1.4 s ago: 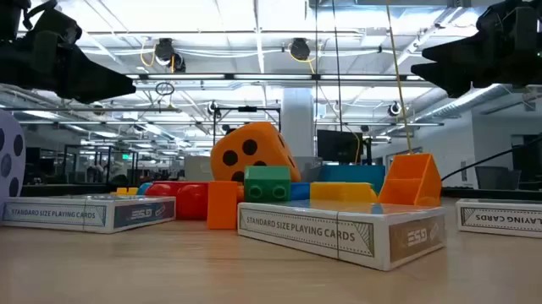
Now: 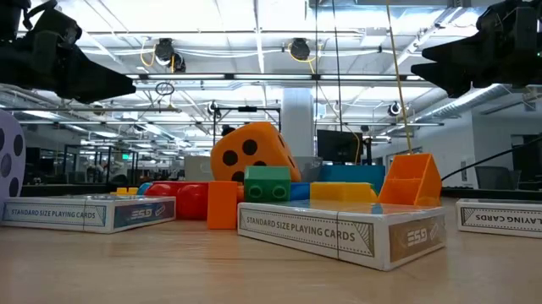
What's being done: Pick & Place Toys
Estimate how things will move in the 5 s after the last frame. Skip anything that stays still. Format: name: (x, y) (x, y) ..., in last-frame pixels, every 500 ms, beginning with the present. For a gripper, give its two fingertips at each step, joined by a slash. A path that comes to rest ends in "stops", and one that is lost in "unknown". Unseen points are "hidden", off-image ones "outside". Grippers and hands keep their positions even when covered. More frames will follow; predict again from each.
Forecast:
robot's right gripper: (424, 63)/(413, 76) (424, 63)/(413, 76) (424, 63)/(413, 76) (424, 63)/(413, 76) (424, 63)/(413, 76) (424, 63)/(413, 76) (424, 63)/(413, 76) (423, 53)/(414, 84) outside/(416, 30) outside (443, 81)/(424, 96)

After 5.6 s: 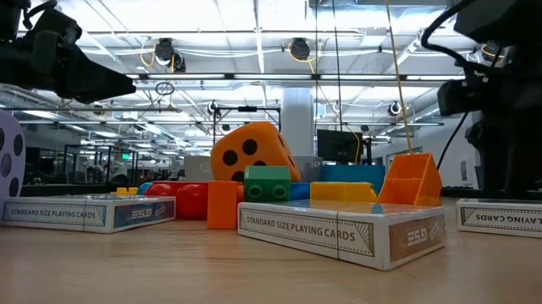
robot's right gripper: (514, 191)/(492, 190) (523, 212)/(499, 208) (487, 205)/(478, 202) (429, 163)/(426, 164) (345, 113)/(348, 115) (335, 152)/(341, 153) (328, 162)/(337, 163) (306, 82)/(314, 91) (346, 107)/(335, 107) (416, 154)/(393, 150) (436, 191)/(411, 180)

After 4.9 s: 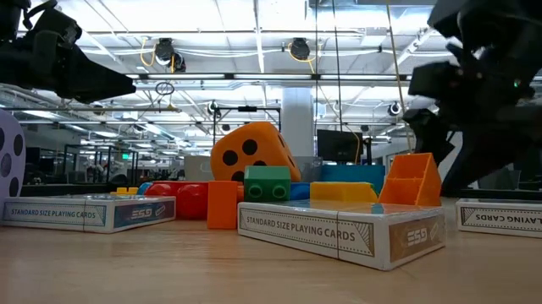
green building block: hidden (391, 194) (387, 193) (387, 194) (386, 195) (386, 195) (385, 195) (380, 194) (378, 194) (379, 192) (381, 190)
robot's right gripper: (443, 188)/(415, 178) (403, 183)/(393, 171) (396, 179)/(386, 175) (365, 134)/(361, 140) (398, 179)/(385, 179) (384, 154)/(381, 149) (404, 181)/(402, 183) (407, 193)/(404, 192) (394, 172)/(393, 173) (374, 144)/(374, 146) (391, 195)/(386, 193)

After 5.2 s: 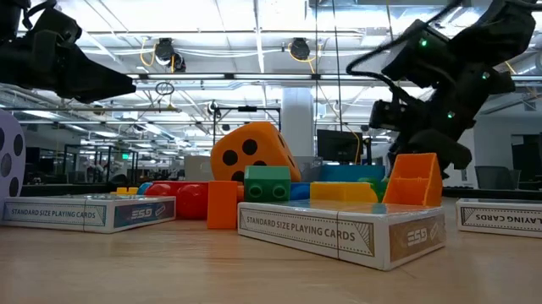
green building block: (378, 191) (368, 173) (335, 99) (341, 149) hidden hidden hidden hidden hidden hidden hidden
orange sloped building block: (412, 186) (413, 186) (413, 186) (413, 186) (413, 186) (413, 186) (413, 186) (413, 186) (422, 187) (409, 152) (379, 98)
robot's right gripper: (390, 203)/(385, 199) (377, 177)/(374, 177) (334, 104)/(339, 108) (341, 153)/(347, 155) (339, 161)/(351, 163) (319, 107)/(326, 118) (381, 102)/(380, 114) (409, 154)/(401, 155) (428, 181)/(420, 175) (423, 179)/(420, 177) (388, 109)/(388, 109)

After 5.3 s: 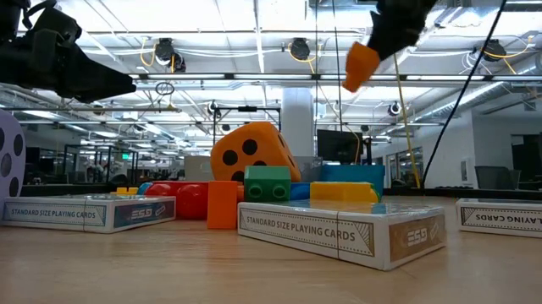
orange sloped building block: (361, 66) (349, 108) (344, 138) (341, 156) hidden hidden hidden hidden hidden hidden hidden
robot's right gripper: (360, 72)/(360, 72) (340, 107)/(341, 107) (355, 138)/(355, 137) (343, 159)/(343, 158) (338, 150)/(347, 148) (317, 116)/(326, 119) (338, 129)/(326, 137) (365, 191)/(350, 188) (370, 182)/(357, 182) (360, 212)/(348, 208) (354, 203)/(344, 199)

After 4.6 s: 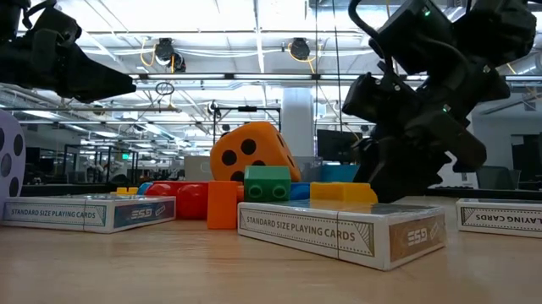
light green building block: hidden (340, 189) (336, 106) (328, 81) (335, 118) (337, 150) hidden hidden hidden hidden hidden
robot's right gripper: (359, 211)/(348, 207) (355, 198)/(344, 195) (342, 105)/(335, 116) (326, 82)/(329, 91) (330, 120)/(339, 124) (332, 157)/(342, 159) (330, 158)/(344, 161) (296, 104)/(302, 117) (323, 148)/(327, 148) (341, 173)/(343, 173) (338, 196)/(340, 194)

